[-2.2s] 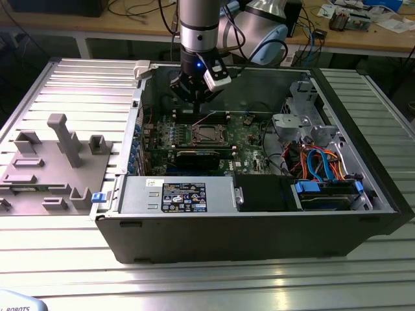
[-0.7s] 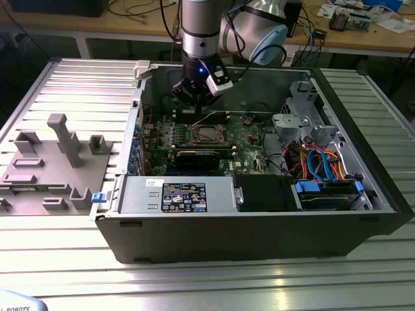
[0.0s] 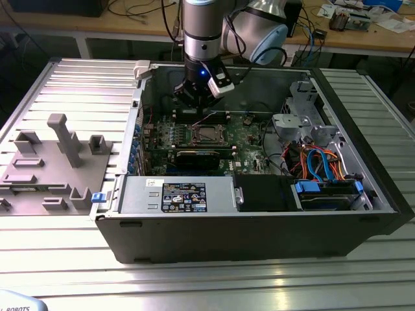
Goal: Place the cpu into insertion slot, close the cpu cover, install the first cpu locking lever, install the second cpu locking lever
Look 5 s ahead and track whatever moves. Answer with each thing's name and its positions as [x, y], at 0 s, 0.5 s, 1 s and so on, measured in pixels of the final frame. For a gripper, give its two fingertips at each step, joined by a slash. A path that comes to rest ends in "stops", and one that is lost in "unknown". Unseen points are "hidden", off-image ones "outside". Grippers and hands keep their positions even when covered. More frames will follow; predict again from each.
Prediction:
gripper: [199, 118]/[199, 118] [200, 119]/[200, 119] [202, 120]/[202, 120] [205, 121]/[205, 121] [208, 122]/[207, 122] [210, 122]/[209, 122] stops

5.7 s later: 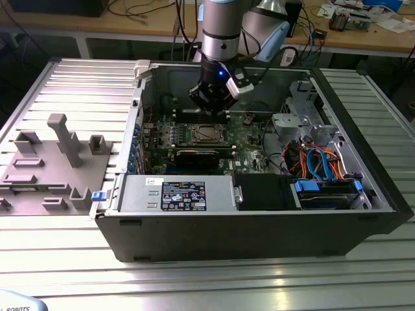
gripper: [213, 122]/[213, 122] [214, 117]/[214, 117] [214, 112]/[214, 112] [215, 109]/[214, 109] [215, 107]/[215, 107] [215, 107]/[215, 107] [215, 107]/[215, 107] [215, 107]/[215, 107] [215, 109]/[215, 109] [215, 112]/[215, 112] [216, 113]/[215, 113]

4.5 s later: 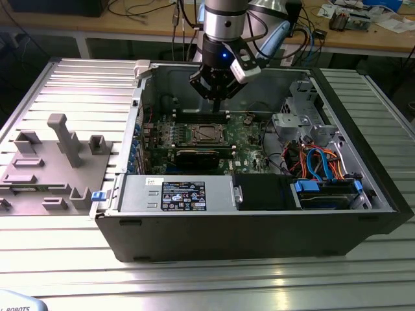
gripper: [215, 112]/[215, 112] [216, 113]/[215, 113] [216, 115]/[215, 115] [216, 120]/[216, 120] [216, 123]/[216, 123] [216, 126]/[216, 126] [214, 129]/[213, 129] [211, 132]/[211, 132] [206, 134]/[206, 134] [203, 136]/[202, 136] [199, 140]/[198, 140]

